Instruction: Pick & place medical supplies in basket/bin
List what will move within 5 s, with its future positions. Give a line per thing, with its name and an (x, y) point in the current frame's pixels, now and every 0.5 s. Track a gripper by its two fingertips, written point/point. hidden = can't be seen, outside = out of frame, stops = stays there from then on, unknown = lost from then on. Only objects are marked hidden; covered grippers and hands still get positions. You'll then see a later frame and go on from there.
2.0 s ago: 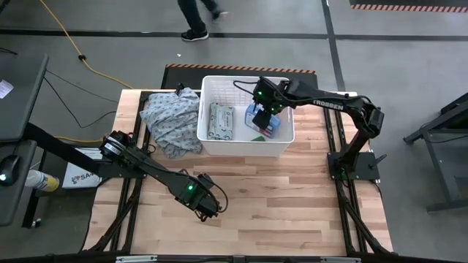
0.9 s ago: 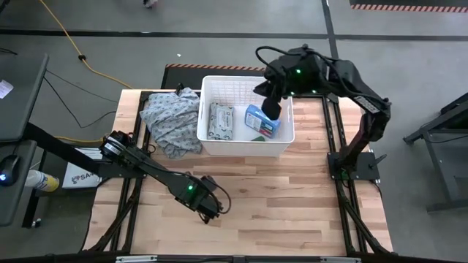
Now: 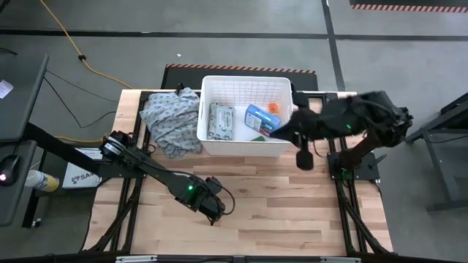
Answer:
robot's left gripper: (206, 195)/(213, 205) (219, 196)/(226, 206) (232, 188)/(234, 192) (221, 162)/(223, 167) (202, 138)/(203, 142) (171, 121)/(172, 124) (155, 123)/(156, 126) (163, 136)/(164, 138) (172, 148)/(173, 150) (180, 155)/(181, 157) (180, 157)/(181, 159)
robot's right gripper: (268, 134)/(268, 133) (286, 163)/(286, 163) (303, 179)/(303, 179) (312, 177)/(312, 177) (317, 181)/(317, 181) (325, 185)/(325, 185) (326, 182)/(326, 182) (326, 179)/(326, 179) (327, 176)/(327, 176) (317, 163)/(317, 163) (318, 149)/(318, 149)

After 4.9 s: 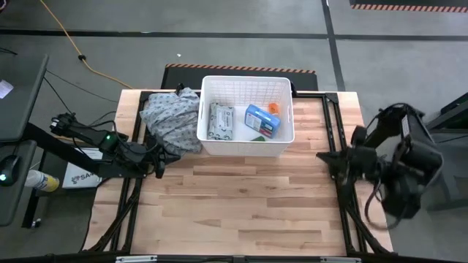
robot's left gripper: (180, 157)/(181, 159) (180, 158)/(180, 160) (179, 159)/(180, 161) (178, 160)/(179, 162) (180, 161)/(180, 163) (180, 158)/(180, 161) (180, 151)/(180, 154) (174, 144)/(174, 146) (171, 142)/(171, 144) (180, 150)/(180, 152) (180, 149)/(180, 152)
robot's right gripper: (316, 155)/(316, 155) (325, 129)/(325, 129) (322, 131)/(322, 131) (314, 150)/(314, 150) (310, 157)/(310, 157) (306, 161)/(306, 161) (306, 149)/(306, 149) (308, 144)/(308, 144) (310, 142)/(310, 142) (309, 149)/(309, 149) (301, 160)/(301, 160)

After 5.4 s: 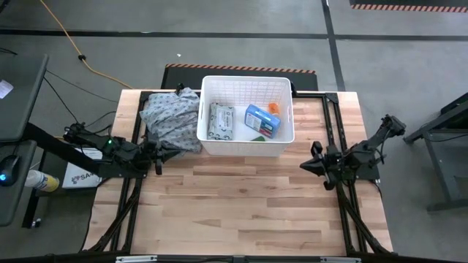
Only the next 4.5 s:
robot's left gripper: (180, 150)/(180, 152) (180, 148)/(180, 151) (180, 154)/(180, 156) (182, 165)/(181, 168) stops

